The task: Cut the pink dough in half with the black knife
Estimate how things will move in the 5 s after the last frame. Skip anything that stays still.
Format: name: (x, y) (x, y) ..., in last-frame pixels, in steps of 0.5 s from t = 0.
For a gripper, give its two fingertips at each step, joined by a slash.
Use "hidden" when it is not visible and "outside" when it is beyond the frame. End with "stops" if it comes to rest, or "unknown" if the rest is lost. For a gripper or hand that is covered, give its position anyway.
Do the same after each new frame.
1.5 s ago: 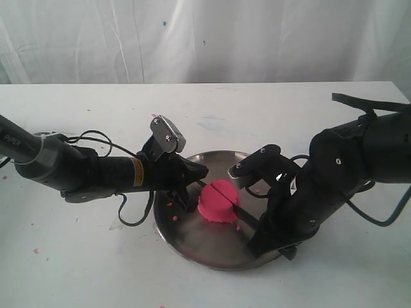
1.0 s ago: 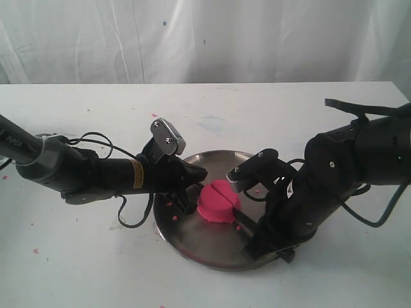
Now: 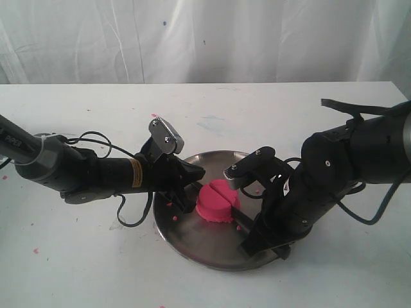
black knife: (240, 218) (240, 218) (240, 218) (238, 212) (238, 212) (238, 213) (238, 213) (245, 214) (255, 216) (256, 216) (237, 220)
pink dough half: (213, 204) (213, 204) (213, 204) (213, 203) (213, 203) (214, 205) (215, 206) (218, 207) (222, 208) (220, 209) (212, 212)
pink dough half: (226, 193) (226, 193) (226, 193) (225, 191) (225, 191) (229, 193) (231, 194) (236, 194) (245, 194) (251, 192) (250, 194)
round metal plate: (227, 210) (227, 210) (227, 210) (227, 210) (227, 210) (231, 213) (232, 215) (235, 216) (240, 218) stops
robot's left gripper: (204, 175)/(205, 176) (204, 175)/(205, 176) (206, 173)/(207, 174) (188, 124)/(189, 125) (87, 99)/(89, 100) (62, 150)/(64, 151) (20, 156)/(22, 157) stops
robot's right gripper: (263, 246)/(271, 239) (263, 246)/(271, 239) (262, 246)/(271, 239) (260, 244)/(269, 238) (260, 244)/(269, 237) (259, 243)/(268, 236) (260, 245)/(268, 239) (261, 247)/(270, 241) (273, 244)/(283, 238) (276, 242)/(286, 236) (256, 255)/(265, 248)

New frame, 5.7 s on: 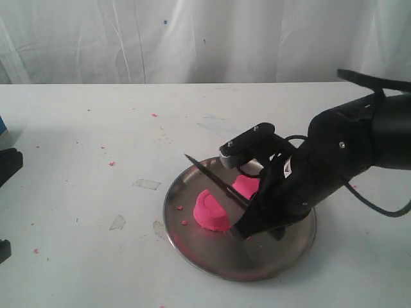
black knife: (235, 195) (307, 143) (293, 177) (282, 192) (278, 194) (274, 194) (269, 195) stops
robot's right gripper: (255, 224)/(264, 217) (316, 174)/(327, 170) (298, 209)/(308, 205) (293, 221)/(304, 217) (290, 222)/(300, 218) (288, 224)/(303, 218) (288, 223)/(302, 217) (310, 195)/(310, 195) (352, 144)/(352, 144) outside outside

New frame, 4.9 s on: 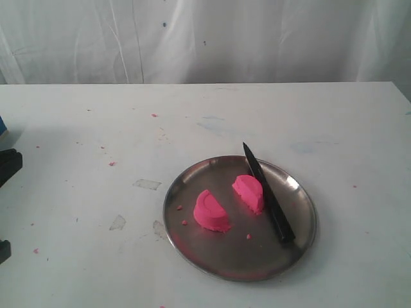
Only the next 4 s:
robot's left gripper: (18, 159)/(21, 161) (16, 160)/(19, 162) (16, 160)/(19, 162) outside outside outside outside outside outside

